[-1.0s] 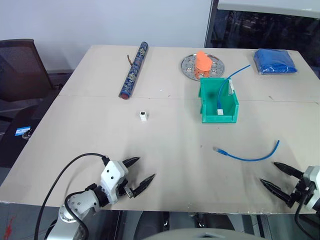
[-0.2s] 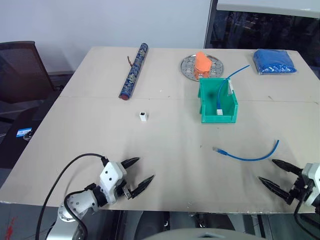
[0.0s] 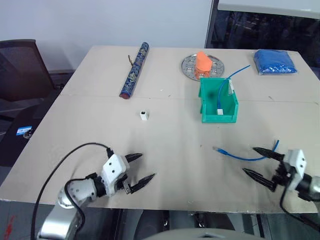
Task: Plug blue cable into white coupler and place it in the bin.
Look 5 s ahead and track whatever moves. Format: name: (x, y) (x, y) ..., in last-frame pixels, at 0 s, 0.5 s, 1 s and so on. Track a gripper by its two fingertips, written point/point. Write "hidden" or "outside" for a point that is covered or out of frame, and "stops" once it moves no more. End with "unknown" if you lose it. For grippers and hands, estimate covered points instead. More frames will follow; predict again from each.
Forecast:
blue network cable: (250, 158) (251, 159) (242, 153) (219, 141) (219, 141) (220, 140) (227, 135) (232, 130) (233, 132) (233, 130) (231, 121)
small white coupler: (143, 116) (144, 115) (144, 115) (147, 113) (148, 113) (148, 113) (147, 113) (146, 113) (146, 113) (147, 113) (150, 113)
left gripper: (143, 154)/(155, 173) (162, 143)/(166, 170) (165, 142)/(169, 168) (172, 137)/(175, 160) (185, 134)/(187, 155) (194, 133)/(195, 152) (202, 135)/(203, 144) (208, 136)/(208, 138) (208, 137)/(208, 140) (188, 130)/(195, 136) (145, 117)/(162, 120)
right gripper: (253, 148)/(242, 169) (222, 142)/(217, 158) (209, 143)/(208, 149) (194, 135)/(193, 149) (211, 133)/(204, 152) (223, 133)/(214, 153) (218, 135)/(210, 150) (213, 131)/(206, 143) (212, 134)/(208, 139) (210, 131)/(208, 134) (208, 123)/(206, 126)

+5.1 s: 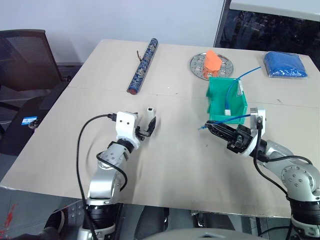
blue network cable: (231, 119) (234, 118) (238, 116) (237, 117) (230, 118) (229, 118) (227, 119) (222, 114) (218, 109) (222, 91) (224, 73)
small white coupler: (150, 113) (166, 123) (186, 136) (197, 144) (197, 145) (197, 145) (196, 145) (192, 143) (188, 140) (198, 122) (210, 103)
left gripper: (136, 114)/(155, 116) (159, 124)/(173, 128) (186, 135)/(191, 141) (201, 143)/(201, 150) (200, 144)/(201, 151) (201, 144)/(201, 152) (200, 145)/(201, 152) (200, 146)/(200, 155) (200, 147)/(199, 157) (195, 123)/(201, 139) (189, 101)/(203, 118)
right gripper: (207, 121)/(205, 125) (208, 123)/(206, 127) (208, 125)/(207, 130) (207, 133)/(206, 138) (199, 136)/(199, 141) (199, 136)/(199, 141) (196, 139)/(197, 143) (194, 134)/(194, 139) (191, 129)/(191, 134) (204, 105)/(204, 109) (217, 79)/(217, 82)

